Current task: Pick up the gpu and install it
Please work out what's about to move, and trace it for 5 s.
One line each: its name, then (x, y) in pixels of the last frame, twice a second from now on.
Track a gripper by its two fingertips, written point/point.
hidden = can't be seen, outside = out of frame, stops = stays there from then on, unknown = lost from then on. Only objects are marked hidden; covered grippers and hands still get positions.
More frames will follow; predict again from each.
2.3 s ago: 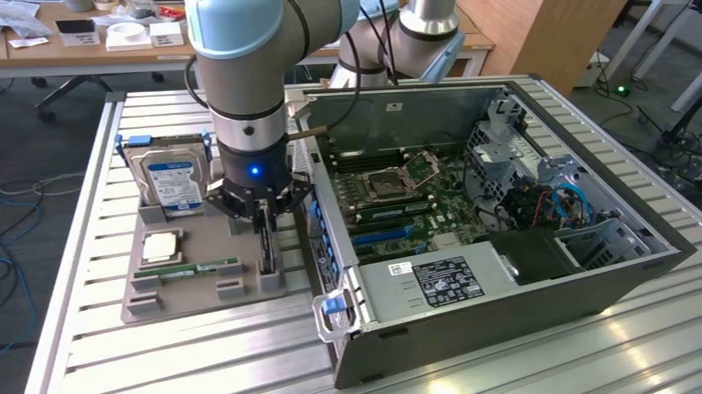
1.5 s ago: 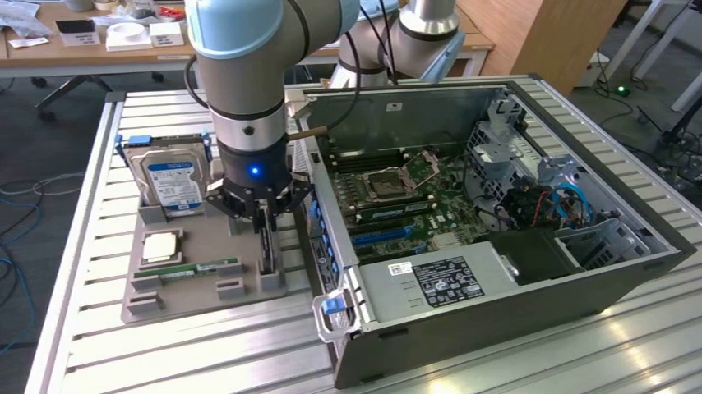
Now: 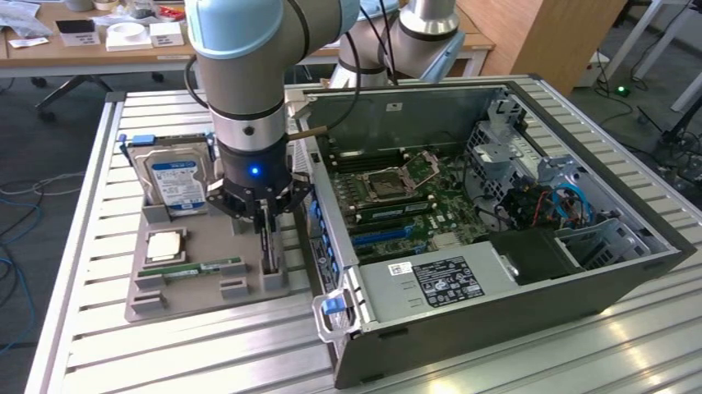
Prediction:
black graphics card: (267, 233) (267, 233) (267, 233) (267, 233) (267, 232) (266, 226) (265, 221) (265, 215) (264, 207) (262, 198) (261, 188)
gripper: (272, 224)/(261, 226) (272, 224)/(261, 226) (272, 224)/(260, 226) (271, 224)/(260, 226) (271, 224)/(260, 226) (271, 217)/(259, 218) (270, 212)/(259, 214) (270, 206)/(258, 208) (269, 199)/(257, 201) (269, 191)/(256, 193) (268, 182)/(255, 184)

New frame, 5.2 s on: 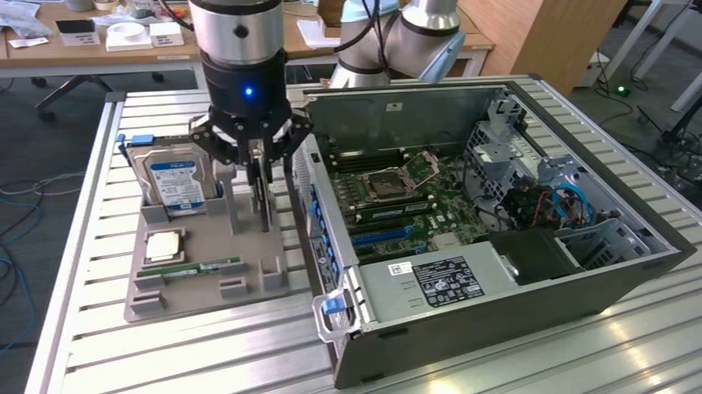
black graphics card: (261, 184) (261, 174) (259, 163) (258, 152) (258, 142) (257, 132) (256, 125) (256, 121) (256, 119) (256, 119) (261, 119)
gripper: (267, 179)/(254, 180) (267, 170)/(253, 171) (266, 160)/(252, 162) (265, 151)/(251, 153) (264, 142)/(250, 143) (263, 134)/(249, 135) (263, 127)/(248, 128) (262, 122)/(247, 123) stops

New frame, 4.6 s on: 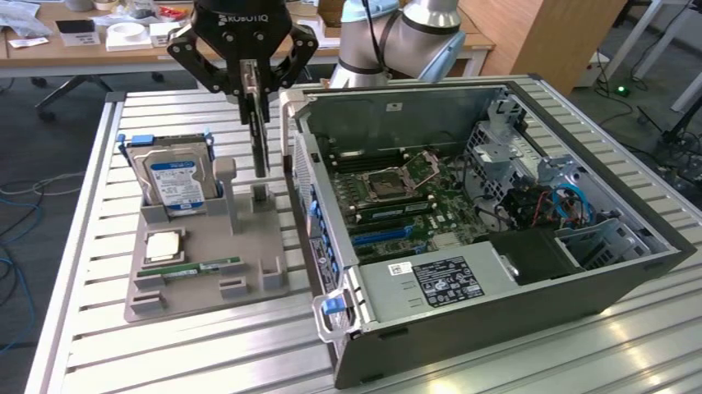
black graphics card: (256, 119) (263, 119) (270, 118) (277, 117) (284, 116) (293, 115) (304, 114) (318, 114) (333, 113) (344, 112) (356, 111)
gripper: (263, 121)/(247, 122) (266, 121)/(250, 122) (271, 121)/(256, 122) (278, 120)/(263, 121) (285, 119)/(271, 120) (295, 118)/(280, 119) (305, 117)/(291, 118) (317, 116)/(303, 117) (330, 115)/(316, 116) (341, 113)/(328, 114) (353, 112)/(340, 113)

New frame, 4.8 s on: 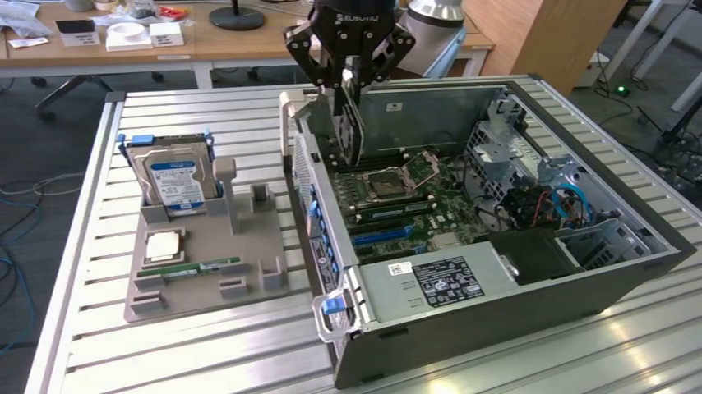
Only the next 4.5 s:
black graphics card: (351, 112) (363, 111) (376, 111) (388, 111) (397, 111) (406, 110) (418, 109) (433, 109) (447, 108) (458, 107)
gripper: (348, 113)/(335, 114) (360, 111)/(347, 112) (370, 110)/(357, 111) (380, 109)/(367, 110) (389, 108)/(376, 109) (399, 107)/(387, 108) (410, 106)/(398, 107) (423, 105)/(411, 106) (435, 104)/(424, 105) (446, 103)/(435, 104)

